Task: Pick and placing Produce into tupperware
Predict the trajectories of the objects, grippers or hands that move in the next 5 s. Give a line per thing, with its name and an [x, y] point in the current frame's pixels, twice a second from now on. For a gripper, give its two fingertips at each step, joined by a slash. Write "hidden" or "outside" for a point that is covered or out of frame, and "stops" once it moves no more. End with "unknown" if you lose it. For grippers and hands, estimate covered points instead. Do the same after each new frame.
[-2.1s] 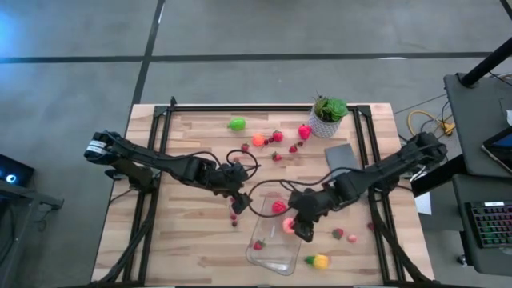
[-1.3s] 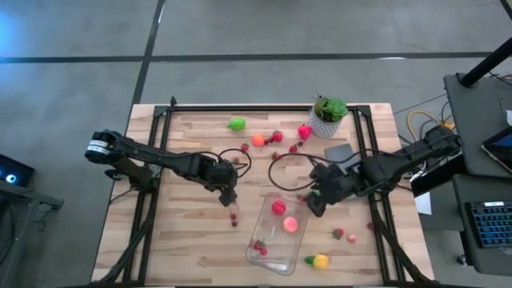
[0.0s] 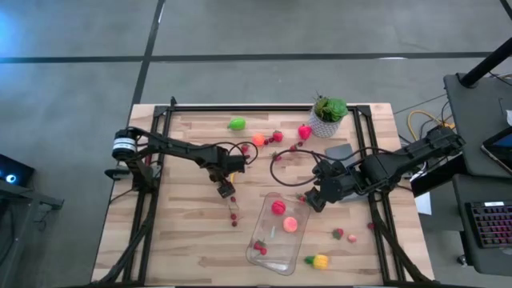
toy strawberry: hidden hidden hidden hidden [269, 217] [277, 234] [287, 256] stops
robot's left gripper: [218, 176]/[225, 188] [221, 178]/[226, 186] [222, 181]/[225, 187] [247, 181]/[249, 186] [264, 210]/[265, 216] [275, 222]/[275, 230] [273, 220]/[273, 231] [273, 218]/[273, 228] stops
robot's right gripper: [306, 193]/[314, 184] [306, 193]/[314, 184] [306, 193]/[314, 184] [307, 193]/[314, 184] [305, 194]/[313, 186] [308, 204]/[315, 194] [341, 225]/[348, 215] [372, 239]/[377, 227] [373, 241]/[375, 228] [370, 234]/[371, 222] [371, 233]/[370, 221]

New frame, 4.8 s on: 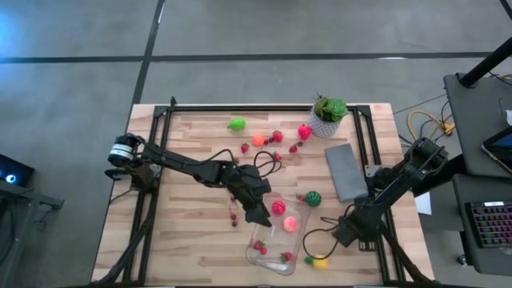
toy strawberry: [258, 245] [258, 245] [257, 240] [254, 235] stops
small red berry: [263, 251] [263, 251] [262, 248] [260, 242] stops
robot's left gripper: [270, 216]/[271, 225] [270, 214]/[272, 223] [264, 202]/[270, 211] [264, 197]/[271, 206] [264, 198]/[270, 207] [263, 200]/[270, 209] [263, 200]/[270, 209] [263, 200]/[270, 209] [263, 199]/[270, 209] [263, 199]/[270, 209] [268, 206]/[274, 215]
robot's right gripper: [371, 234]/[369, 222] [373, 231]/[373, 219] [374, 232]/[373, 219] [378, 235]/[375, 222] [366, 241]/[365, 228] [371, 233]/[370, 221] [375, 233]/[373, 221] [374, 235]/[373, 223] [374, 231]/[374, 225] [368, 236]/[368, 232] [323, 222]/[325, 218]

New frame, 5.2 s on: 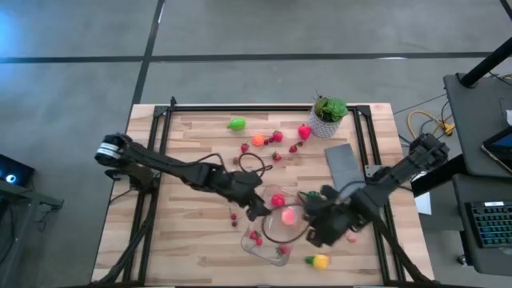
robot's left gripper: [263, 201]/[270, 211] [229, 188]/[238, 199] [214, 184]/[221, 198] [221, 186]/[222, 202] [228, 185]/[225, 200] [230, 182]/[228, 195] [236, 185]/[234, 195] [233, 187]/[232, 196] [232, 188]/[232, 192] [232, 188]/[232, 191] [262, 198]/[261, 201]
robot's right gripper: [303, 218]/[304, 214] [280, 209]/[284, 203] [269, 204]/[275, 196] [268, 200]/[274, 192] [273, 211]/[279, 202] [276, 215]/[282, 206] [279, 215]/[284, 206] [281, 214]/[287, 205] [281, 214]/[287, 205] [280, 212]/[286, 203] [283, 192]/[290, 183]

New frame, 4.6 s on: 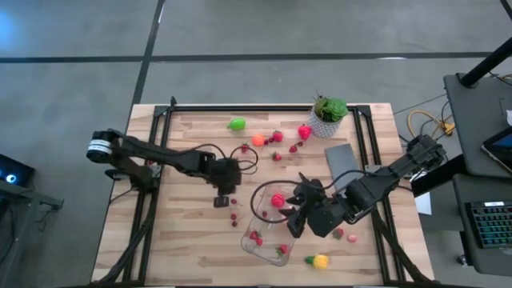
robot's left gripper: [237, 189]/[237, 192] [266, 201]/[265, 204] [278, 214]/[278, 221] [248, 208]/[250, 219] [232, 202]/[233, 214] [230, 193]/[231, 205] stops
robot's right gripper: [280, 209]/[286, 200] [285, 190]/[292, 181] [297, 183]/[303, 173] [317, 187]/[323, 178] [329, 181]/[336, 173] [329, 180]/[337, 172] [346, 216]/[353, 209] [351, 246]/[358, 239] [350, 246]/[356, 239] [349, 244]/[356, 236] [351, 240]/[355, 235]

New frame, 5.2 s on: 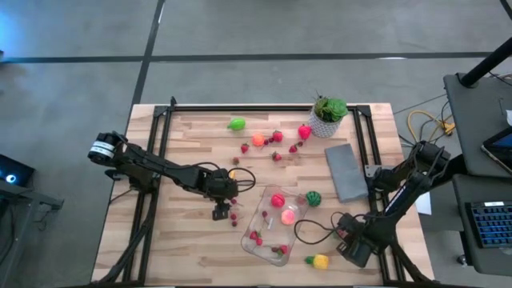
dark red cherry: [234, 201] [234, 201] [234, 201] [234, 201] hidden hidden hidden [250, 194] [265, 202] [267, 207] [267, 207]
robot's left gripper: [231, 194]/[232, 206] [231, 193]/[232, 206] [227, 194]/[228, 206] [228, 195]/[228, 207] [235, 196]/[233, 208] [235, 198]/[234, 206] [235, 201]/[235, 204] [247, 195]/[247, 196] [269, 198]/[269, 206] [265, 193]/[266, 206] [255, 193]/[256, 207]
robot's right gripper: [351, 239]/[354, 236] [329, 243]/[331, 239] [290, 217]/[293, 213] [290, 219]/[296, 210] [293, 226]/[300, 217] [294, 223]/[301, 214] [294, 223]/[301, 214] [293, 213]/[300, 204] [321, 199]/[332, 189] [342, 211]/[355, 199] [349, 230]/[358, 217]

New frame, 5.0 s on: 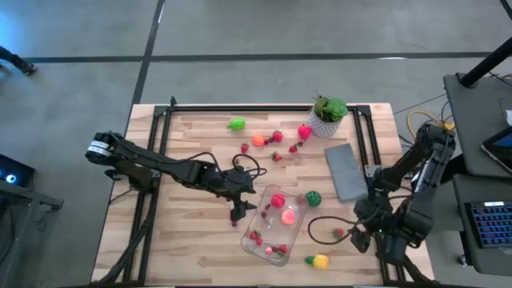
toy strawberry: [338, 234] [338, 234] [338, 234] [338, 234] [338, 234] hidden hidden hidden hidden [320, 226] [307, 217]
robot's left gripper: [255, 193]/[256, 207] [242, 191]/[242, 205] [227, 191]/[229, 202] [222, 191]/[224, 202] stops
robot's right gripper: [349, 230]/[358, 217] [351, 243]/[358, 231] [350, 242]/[356, 228] [341, 243]/[346, 228] [343, 245]/[345, 227] [338, 238]/[341, 222] [339, 235]/[341, 222] [339, 234]/[341, 224] [334, 238]/[336, 232] [330, 235]/[333, 228] [301, 213]/[304, 205]

